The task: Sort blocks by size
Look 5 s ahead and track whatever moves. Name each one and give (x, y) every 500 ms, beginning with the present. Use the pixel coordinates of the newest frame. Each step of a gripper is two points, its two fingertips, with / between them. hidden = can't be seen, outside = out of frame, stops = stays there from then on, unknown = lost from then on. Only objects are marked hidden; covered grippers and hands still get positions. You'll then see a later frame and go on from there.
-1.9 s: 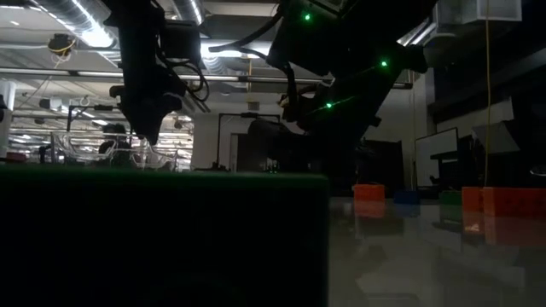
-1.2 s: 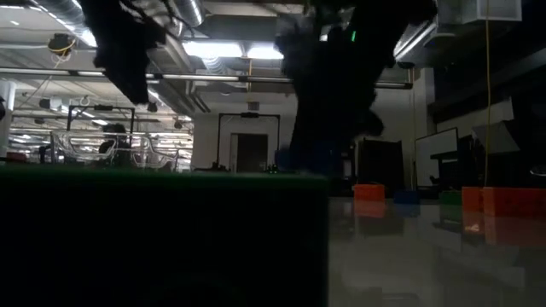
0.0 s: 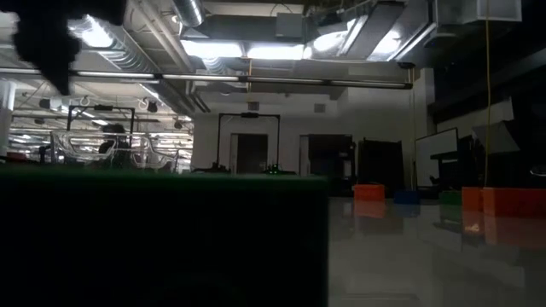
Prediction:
robot's left gripper: (69, 94)/(69, 75) outside outside outside (45, 160)/(52, 159) (139, 92)/(146, 90) (122, 114)/(136, 115) (130, 118)/(145, 119) stops
robot's right gripper: outside outside outside outside outside (528, 46)/(506, 60) (486, 67)/(471, 75) (476, 106)/(460, 106) (478, 145)/(462, 142) (528, 205)/(504, 195) (521, 209)/(510, 205)

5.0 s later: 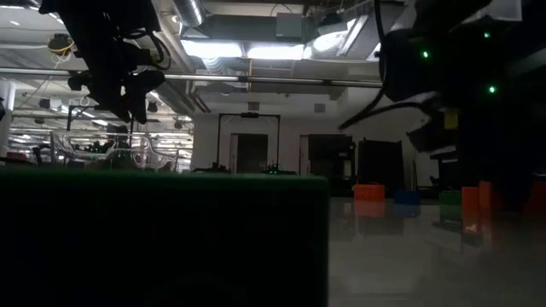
clear plastic bin: (114, 160) (114, 160) (114, 160) (112, 158) (107, 154) (119, 158) (112, 157) (85, 153) (105, 158) (114, 159) (116, 159)
robot's left gripper: (131, 120)/(144, 122) (132, 124)/(145, 125) (134, 123)/(146, 124) (122, 130)/(130, 123) (116, 124)/(120, 118) (148, 111)/(147, 106) (123, 138)/(119, 142) (127, 153)/(127, 154) (137, 155)/(137, 156) (138, 156)/(138, 156) (149, 143)/(146, 148)
robot's right gripper: (521, 209)/(510, 205) (539, 127)/(522, 129) outside outside outside outside outside outside outside outside outside

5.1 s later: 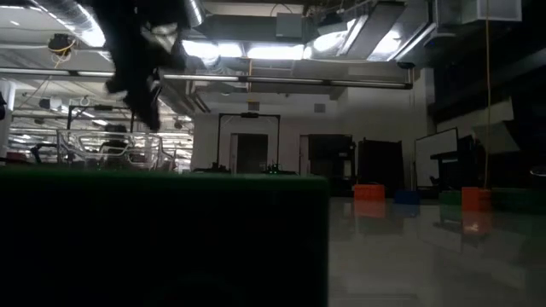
orange block: hidden hidden hidden hidden hidden hidden (106, 49) (121, 20) (146, 2) hidden hidden
robot's left gripper: (158, 129)/(156, 133) (73, 82)/(70, 73) outside outside outside outside (19, 159)/(19, 159) outside (152, 3)/(152, 3) outside outside

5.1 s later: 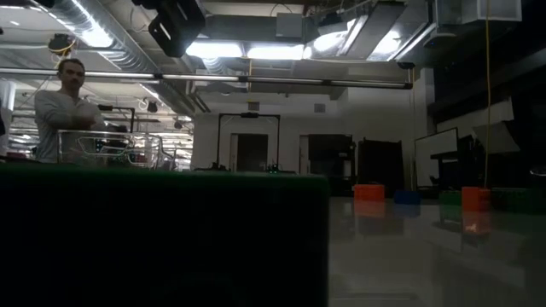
robot's left gripper: outside outside (202, 48)/(173, 9) (190, 67)/(161, 32) (168, 101)/(138, 73) (165, 109)/(137, 83) (171, 109)/(145, 86) (173, 110)/(147, 89) (174, 109)/(146, 91) (174, 113)/(144, 97) (173, 113)/(144, 97)
robot's right gripper: outside outside outside outside outside outside outside (433, 104)/(431, 103) (389, 155)/(398, 156) (400, 180)/(411, 179) (405, 201)/(415, 199)

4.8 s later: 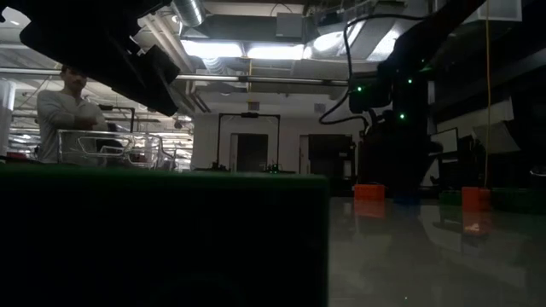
small blue block: (407, 197) (404, 198) (340, 182) (268, 64) (259, 39) stops
robot's left gripper: (173, 113)/(144, 97) (173, 114)/(144, 97) (202, 108)/(190, 102) (228, 69)/(231, 69) (244, 39)/(249, 38) (250, 39)/(256, 39) (248, 34)/(253, 35) (241, 31)/(246, 34) (251, 42)/(257, 44) (258, 46)/(263, 47) (258, 50)/(262, 51)
robot's right gripper: (403, 193)/(414, 192) (400, 203)/(408, 201) (324, 161)/(331, 173) (258, 42)/(256, 65) (252, 19)/(250, 44) (249, 15)/(248, 40) (247, 24)/(248, 47) stops

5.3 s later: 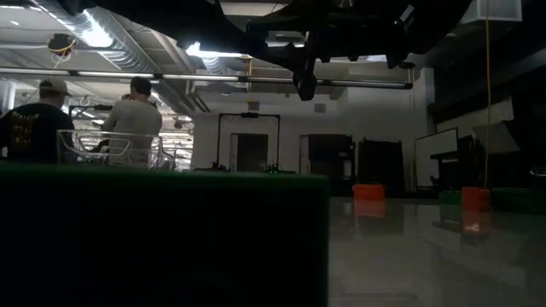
small blue block: (257, 38) (242, 49) (203, 69) (147, 103) (133, 125) hidden hidden hidden hidden hidden hidden
small red-orange block: hidden hidden hidden hidden hidden hidden hidden (283, 165) (241, 86) (189, 107) (147, 125)
robot's left gripper: (258, 50)/(262, 51) (259, 49)/(263, 49) (211, 70)/(215, 75) (140, 105)/(148, 109) (121, 129)/(136, 135) (130, 131)/(146, 135) (131, 133)/(147, 136) (134, 133)/(149, 136) (151, 104)/(164, 98) (142, 66)/(151, 50) (139, 68)/(146, 53)
robot's right gripper: (248, 22)/(248, 45) (248, 15)/(248, 54) (258, 66)/(263, 93) (280, 133)/(295, 141) (286, 160)/(301, 165) (287, 182)/(303, 183) (294, 189)/(301, 188) (277, 161)/(283, 163) (234, 79)/(240, 86) (176, 69)/(182, 76) (146, 99)/(156, 108)

